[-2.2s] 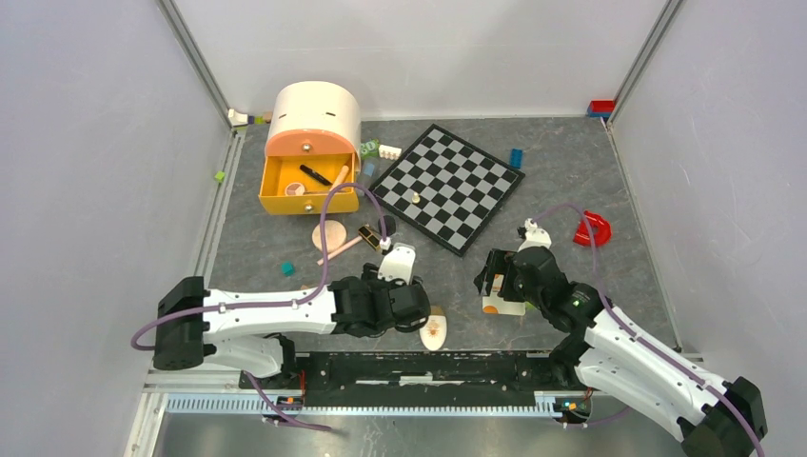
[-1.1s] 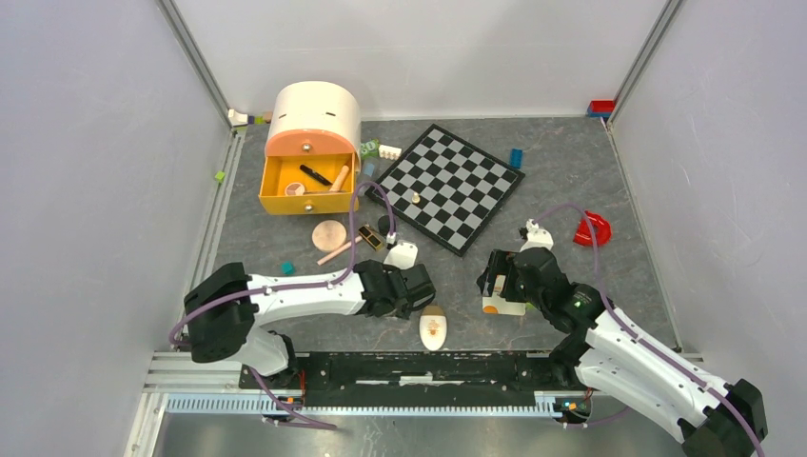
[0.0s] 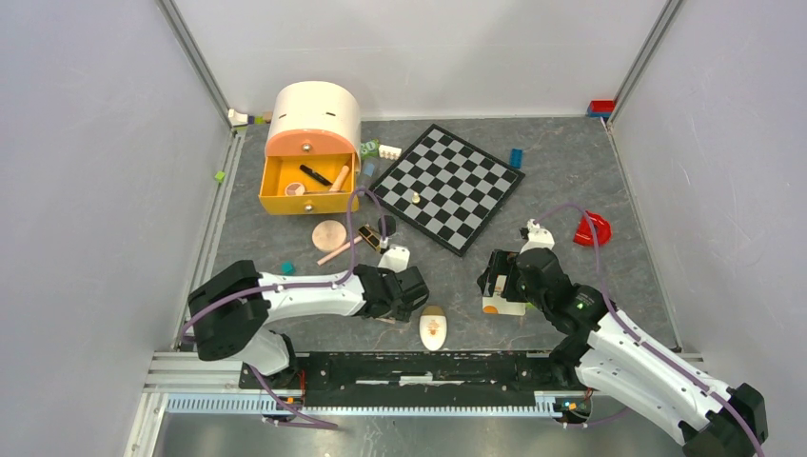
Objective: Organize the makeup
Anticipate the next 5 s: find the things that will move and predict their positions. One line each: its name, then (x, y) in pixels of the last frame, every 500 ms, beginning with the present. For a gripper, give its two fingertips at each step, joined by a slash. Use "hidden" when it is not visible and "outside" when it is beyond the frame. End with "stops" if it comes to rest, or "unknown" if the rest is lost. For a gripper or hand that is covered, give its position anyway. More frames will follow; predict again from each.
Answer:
clear eyeshadow palette: (386, 309) (390, 313) (395, 314) (403, 310) (411, 306) (421, 306) (429, 311) (430, 311) (430, 308) (428, 303) (423, 302)
robot's left gripper: (365, 301)/(398, 309) (361, 313)/(394, 320) (369, 312)/(396, 317) (367, 307)/(394, 312) (377, 303)/(403, 311) (403, 313)/(426, 326) (412, 317)/(435, 332) (412, 318)/(434, 333) (410, 308)/(438, 325) (403, 290)/(429, 308) (401, 294)/(423, 311)
robot's right gripper: (479, 280)/(512, 282) (478, 280)/(511, 282) (478, 280)/(511, 282) (478, 280)/(511, 282) (460, 283)/(488, 283) (438, 294)/(456, 295) (430, 306)/(445, 307) (433, 309)/(436, 309) (434, 307)/(436, 307) (433, 298)/(435, 297) (428, 297)/(429, 296)

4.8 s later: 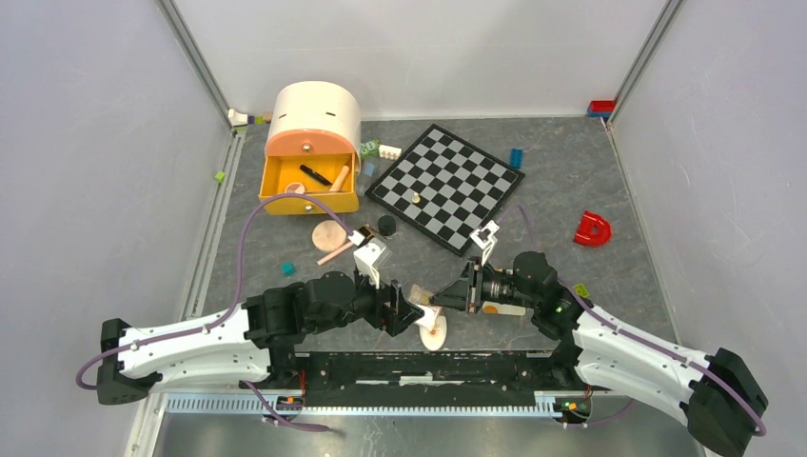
clear eyeshadow palette: (424, 304) (421, 297) (424, 294) (427, 295) (415, 284) (350, 205) (330, 176) (332, 168) (333, 173) stops
robot's left gripper: (401, 294)/(423, 310) (406, 298)/(425, 313) (415, 300)/(427, 311) (423, 304)/(424, 305) (413, 296)/(415, 297) (349, 213)/(351, 212) (329, 184)/(331, 183) (340, 173)/(343, 173) (342, 172)/(345, 171) (342, 175)/(345, 174) (337, 176)/(344, 175)
robot's right gripper: (430, 299)/(431, 298) (430, 291)/(430, 290) (433, 289)/(433, 288) (436, 288)/(436, 287) (434, 273)/(448, 266) (451, 276)/(473, 271) (461, 282)/(485, 278) (467, 284)/(493, 279) stops

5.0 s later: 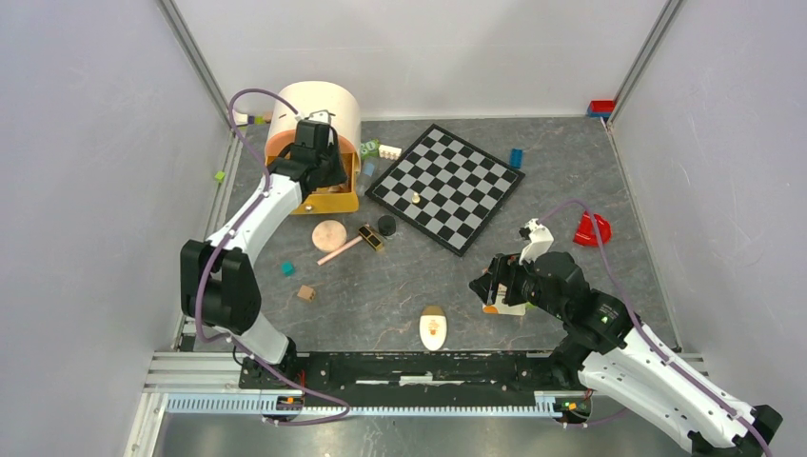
robot's left gripper: (336, 176)/(344, 175) (328, 178)/(343, 175) (317, 178)/(338, 174) (305, 176)/(326, 172) (299, 179)/(320, 175) (324, 152)/(324, 152) (336, 171)/(336, 171) (330, 175)/(330, 175) (318, 145)/(318, 145) (295, 226)/(309, 221) (310, 266)/(332, 254)

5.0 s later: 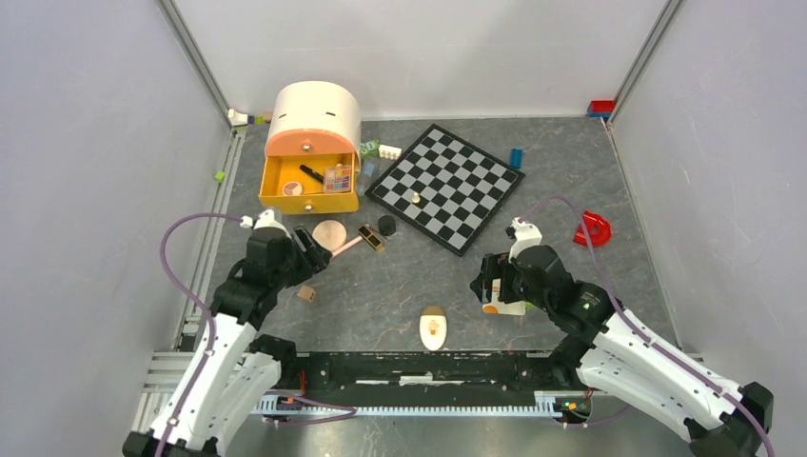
robot's left gripper: (309, 266)/(330, 254) (345, 260)/(376, 248) (355, 251)/(381, 239) (360, 246)/(383, 236) (362, 243)/(379, 236) (365, 242)/(374, 238) (361, 237)/(370, 232) (357, 252)/(371, 247) (318, 250)/(339, 244) (300, 260)/(323, 259) (300, 260)/(324, 259)
robot's right gripper: (472, 284)/(501, 278) (473, 283)/(502, 277) (474, 284)/(503, 278) (474, 285)/(503, 279) (474, 285)/(503, 279) (474, 286)/(504, 280) (474, 286)/(504, 280) (473, 285)/(502, 279) (419, 275)/(446, 264) (357, 250)/(382, 237) (357, 247)/(377, 237)

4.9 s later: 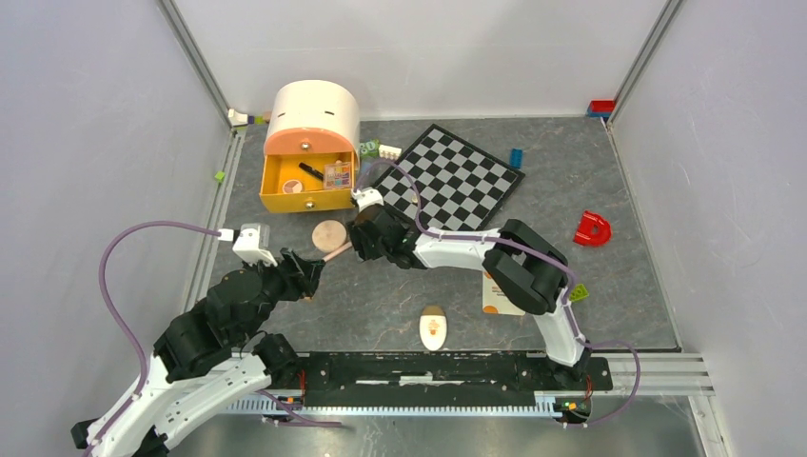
black and gold lipstick: hidden hidden (415, 271) (396, 260) (379, 247) (376, 253) (375, 252) (359, 247) (319, 201) (309, 168) (303, 169)
robot's left gripper: (300, 260)/(324, 260) (303, 260)/(326, 261) (303, 260)/(327, 261) (329, 256)/(358, 258) (353, 255)/(377, 251) (358, 251)/(377, 244) (370, 244)/(376, 241) (352, 238)/(358, 235) (306, 196)/(312, 190) (295, 161)/(299, 154) (287, 163)/(290, 155)
robot's right gripper: (358, 247)/(377, 238) (373, 248)/(381, 244) (417, 281)/(424, 277) (395, 272)/(401, 268) (382, 265)/(388, 261) (379, 264)/(384, 260) (375, 264)/(381, 260) (393, 252)/(411, 239) (428, 257)/(451, 246) (443, 256)/(467, 248) (450, 255)/(474, 247)

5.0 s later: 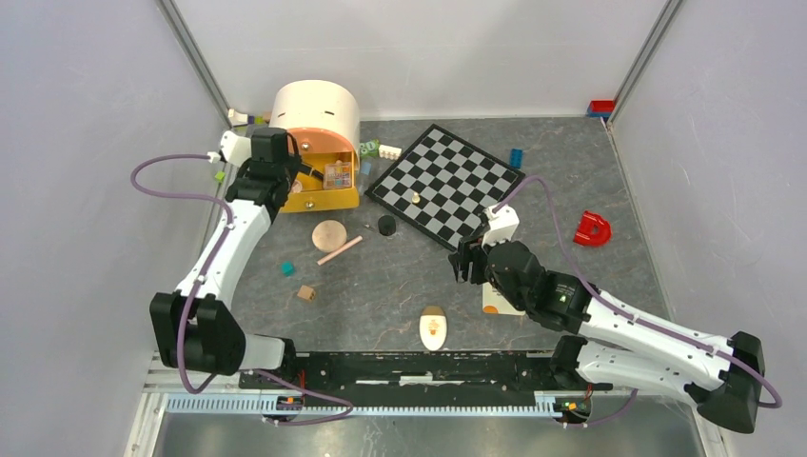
robot's left gripper: (287, 165)/(290, 157) (293, 177)/(295, 170) (294, 182)/(296, 174) (293, 186)/(295, 174) (292, 180)/(295, 164) (290, 164)/(296, 144) (272, 193)/(285, 173) (283, 246)/(303, 234) (287, 252)/(310, 242) stops
robot's right gripper: (451, 254)/(475, 247) (455, 253)/(480, 246) (458, 253)/(483, 247) (461, 254)/(486, 248) (463, 253)/(488, 247) (466, 255)/(492, 248) (462, 259)/(490, 251) (426, 267)/(455, 255) (371, 230)/(400, 224) (376, 218)/(400, 217) (381, 220)/(400, 219)

